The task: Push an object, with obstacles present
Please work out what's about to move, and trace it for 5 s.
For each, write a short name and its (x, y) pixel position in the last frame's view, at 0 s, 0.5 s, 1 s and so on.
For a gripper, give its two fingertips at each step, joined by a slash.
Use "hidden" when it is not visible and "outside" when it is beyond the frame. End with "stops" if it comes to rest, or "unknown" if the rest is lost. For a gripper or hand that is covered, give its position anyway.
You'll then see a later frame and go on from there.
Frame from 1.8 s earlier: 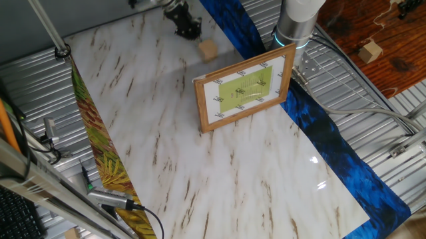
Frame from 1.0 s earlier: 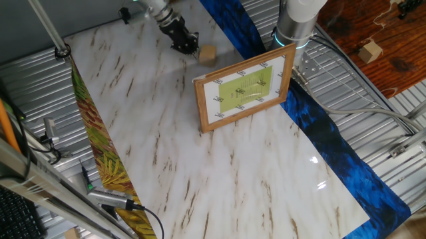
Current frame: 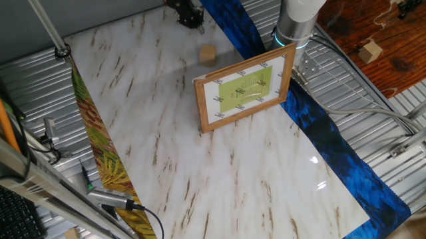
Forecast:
black two-finger gripper: (201, 33)/(204, 31) (199, 39)/(202, 37) (197, 59)/(200, 57) (199, 75)/(202, 73) (200, 74)/(202, 73) (199, 75)/(202, 73) (198, 73)/(201, 71) (196, 63)/(199, 61) (195, 63)/(198, 61) (195, 63)/(198, 61) (200, 68)/(202, 66)

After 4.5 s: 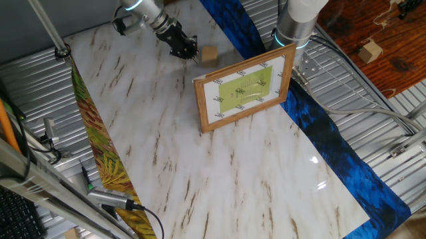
wooden picture frame: (244, 89) (246, 91) (248, 94) (250, 96) (252, 99) (254, 101) (256, 104) (258, 106) (260, 109) (262, 111) (263, 114)
black two-finger gripper: (195, 63)/(198, 61) (200, 68)/(202, 66) (204, 72)/(207, 70) (208, 76)/(211, 74) (213, 81)/(216, 79) (217, 85)/(220, 83) (222, 90)/(225, 88) (226, 94)/(229, 92) (231, 99)/(234, 97) (235, 103)/(238, 101) (240, 108)/(242, 106)

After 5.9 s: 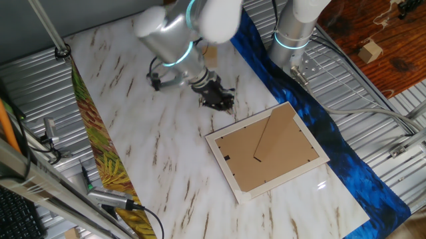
black two-finger gripper: (230, 115)/(232, 113) (231, 115)/(234, 113) (232, 114)/(235, 112) (232, 114)/(235, 112) (233, 115)/(235, 113) (233, 115)/(236, 113) (233, 115)/(236, 113) (233, 116)/(236, 114) (231, 114)/(234, 112) (221, 106)/(224, 104) (218, 103)/(220, 102)

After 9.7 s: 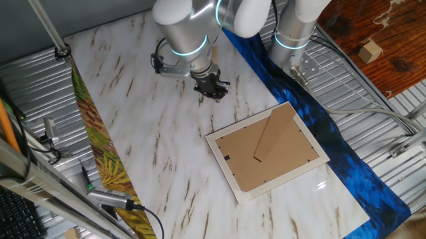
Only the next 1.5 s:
black two-finger gripper: (217, 102)/(220, 101) (209, 93)/(212, 92) (203, 83)/(205, 81) (199, 76)/(202, 75)

